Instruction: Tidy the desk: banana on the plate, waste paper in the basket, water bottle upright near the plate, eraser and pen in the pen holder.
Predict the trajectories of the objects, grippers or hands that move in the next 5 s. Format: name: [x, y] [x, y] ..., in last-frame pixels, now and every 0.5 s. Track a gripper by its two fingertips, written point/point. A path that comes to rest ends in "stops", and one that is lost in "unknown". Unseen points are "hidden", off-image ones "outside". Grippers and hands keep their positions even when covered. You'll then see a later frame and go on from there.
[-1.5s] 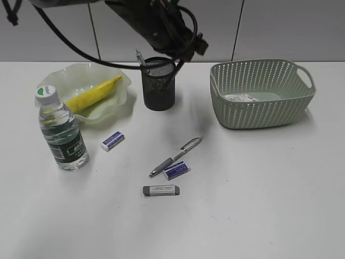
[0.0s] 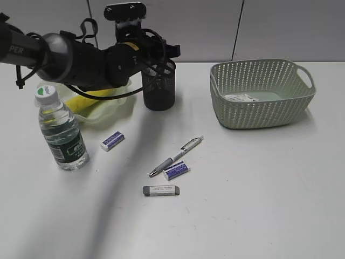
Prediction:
grey and white pen: [176, 156] [176, 156] [176, 156] [176, 156] [176, 156] [176, 156] [176, 156] [176, 156] [176, 156] [176, 156] [176, 148]
robot's left gripper: [157, 47]/[165, 46] [154, 13]/[169, 12] outside outside stops
robot's right gripper: outside outside outside outside outside outside [211, 102]/[228, 107] [178, 135]/[199, 144] [173, 138]/[190, 148] [175, 147]/[192, 157] [179, 149]/[186, 153]

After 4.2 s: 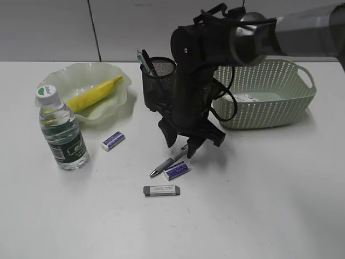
grey and white pen: [176, 156] [176, 156] [175, 136] [172, 110] [165, 59] [157, 35] [155, 57] [155, 74] stops
robot's right gripper: [173, 144]/[191, 154] [177, 147]/[187, 154] [174, 148]/[179, 151] [175, 127]/[180, 130] [167, 39]/[173, 40] [148, 17]/[153, 15] [153, 46]/[158, 44] [150, 47]/[168, 40] [188, 31]/[208, 23] [257, 76]/[274, 68] outside

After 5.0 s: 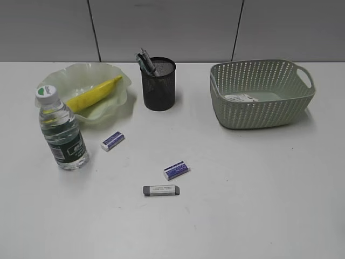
blue and white eraser: [113, 141] [113, 141] [113, 141] [113, 141] [113, 141] [113, 141] [113, 141] [113, 141] [113, 141] [115, 143] [134, 114]
robot's left gripper: outside outside outside [88, 77]/[103, 84] [119, 101]/[132, 109] [114, 120]/[127, 129] [110, 129]/[122, 138] [111, 130]/[124, 140] [110, 133]/[123, 144] [115, 138]/[121, 143] [131, 117]/[139, 121]

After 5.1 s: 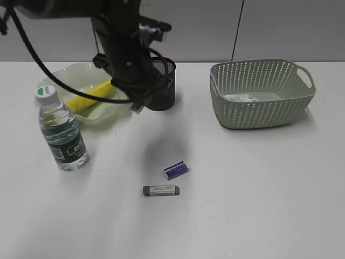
blue and white eraser: [140, 104] [169, 55] hidden hidden hidden hidden hidden hidden hidden hidden hidden
robot's left gripper: [138, 97]/[146, 100] [169, 43]/[177, 45] [159, 58]/[166, 60] [154, 54]/[171, 58] outside/[104, 1] outside stops
robot's right gripper: outside outside outside outside outside outside outside outside [291, 153]/[306, 143] [182, 121]/[198, 119] [167, 138]/[182, 133]

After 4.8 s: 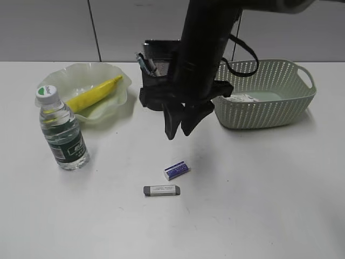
grey eraser with white label: [161, 190] [161, 190] [161, 190] [161, 191] [162, 191] [153, 172] [139, 143] [127, 118] hidden hidden hidden
robot's right gripper: [169, 134]/[184, 131] [155, 159]/[165, 141] [144, 178]/[149, 160] [151, 186]/[155, 168] [149, 193]/[153, 175] [148, 195]/[151, 180] [150, 195]/[152, 188] [115, 95]/[120, 89] [148, 11]/[155, 8] [152, 46]/[160, 44] [151, 38]/[166, 33]

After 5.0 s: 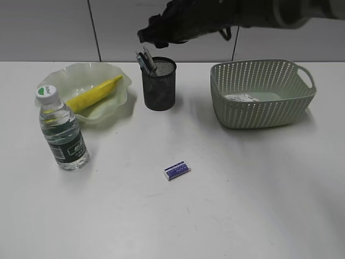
robot's left gripper: outside outside outside outside outside [44, 112]/[60, 122] [158, 116]/[173, 129] [170, 145]/[183, 158] [169, 162]/[181, 175] [178, 149]/[184, 155] [172, 53]/[179, 56]
robot's right gripper: [149, 38]/[165, 33] [199, 54]/[217, 47] [307, 90]/[330, 79] outside stops

